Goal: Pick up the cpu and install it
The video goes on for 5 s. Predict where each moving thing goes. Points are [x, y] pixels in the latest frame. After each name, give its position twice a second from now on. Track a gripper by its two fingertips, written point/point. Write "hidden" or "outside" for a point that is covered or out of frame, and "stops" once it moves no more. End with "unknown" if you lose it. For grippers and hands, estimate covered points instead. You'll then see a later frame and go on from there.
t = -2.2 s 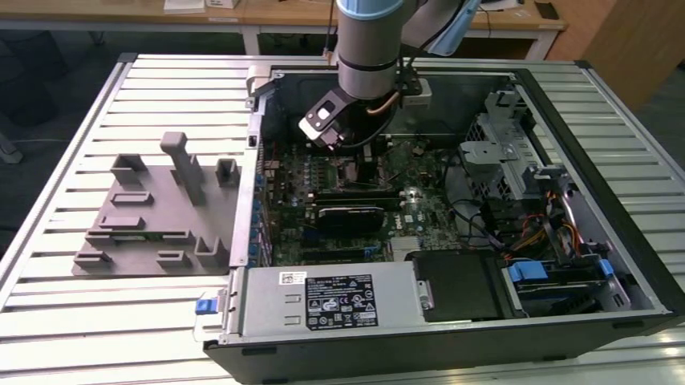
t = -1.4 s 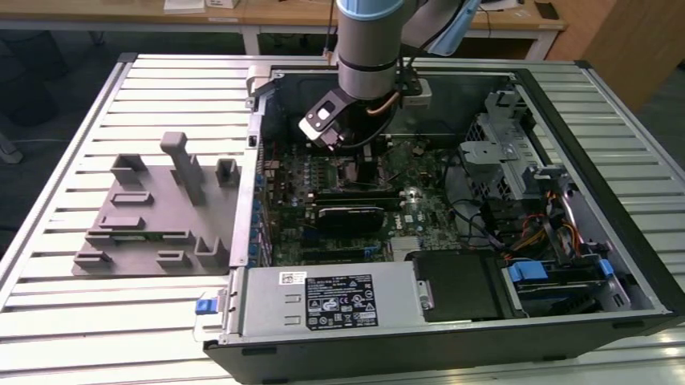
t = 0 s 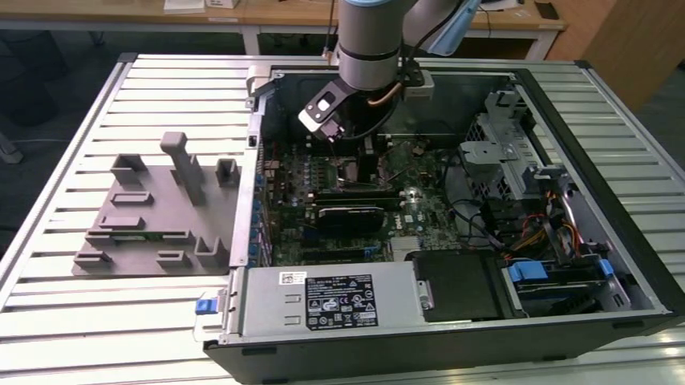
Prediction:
gripper: [362, 183]/[359, 161] [362, 183]/[359, 161] [361, 182]/[359, 164] [361, 178]/[360, 168] [360, 174]/[360, 173] [360, 173]/[360, 173] [360, 174]/[360, 174] [360, 174]/[360, 173] [361, 168]/[361, 168] [362, 161]/[362, 161] [363, 154]/[363, 154]

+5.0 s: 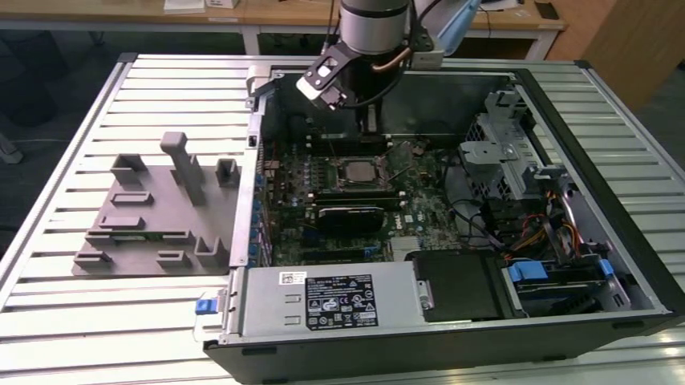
gripper: [363, 154]/[363, 154] [364, 150]/[364, 150] [364, 149]/[364, 149] [364, 149]/[364, 149] [364, 149]/[364, 149] [368, 149]/[368, 149] [378, 149]/[378, 149] [386, 149]/[386, 149] [393, 149]/[393, 149] [401, 149]/[401, 149] [409, 149]/[409, 149]

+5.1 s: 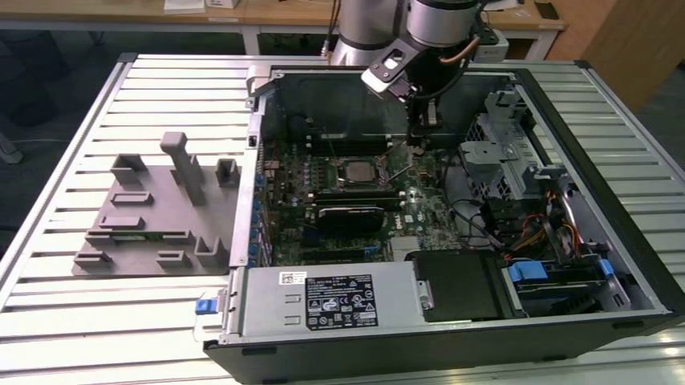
gripper: [411, 149]/[411, 149] [413, 149]/[413, 148] [414, 150]/[414, 150] [419, 152]/[419, 151] [422, 152]/[422, 152] [423, 153]/[422, 153] [422, 156]/[422, 156] [421, 159]/[421, 159] [421, 160]/[420, 160] [419, 160]/[419, 160] [415, 160]/[415, 160]

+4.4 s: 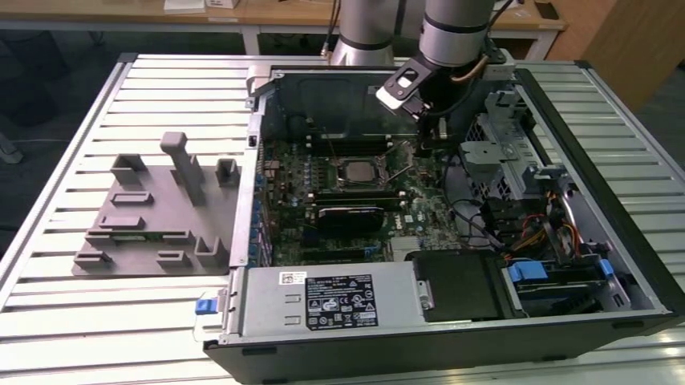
metal CPU socket retention frame: [398, 160] [397, 160] [394, 159] [389, 157] [379, 161] [370, 166] [363, 169] stops
gripper: [420, 160]/[420, 160] [416, 160]/[416, 160] [410, 160]/[410, 160] [404, 160]/[404, 160] [396, 160]/[396, 160] [390, 160]/[390, 160] [388, 160]/[388, 160] [387, 160]/[387, 160] [383, 161]/[383, 161] [378, 162]/[378, 162] [374, 164]/[374, 164]

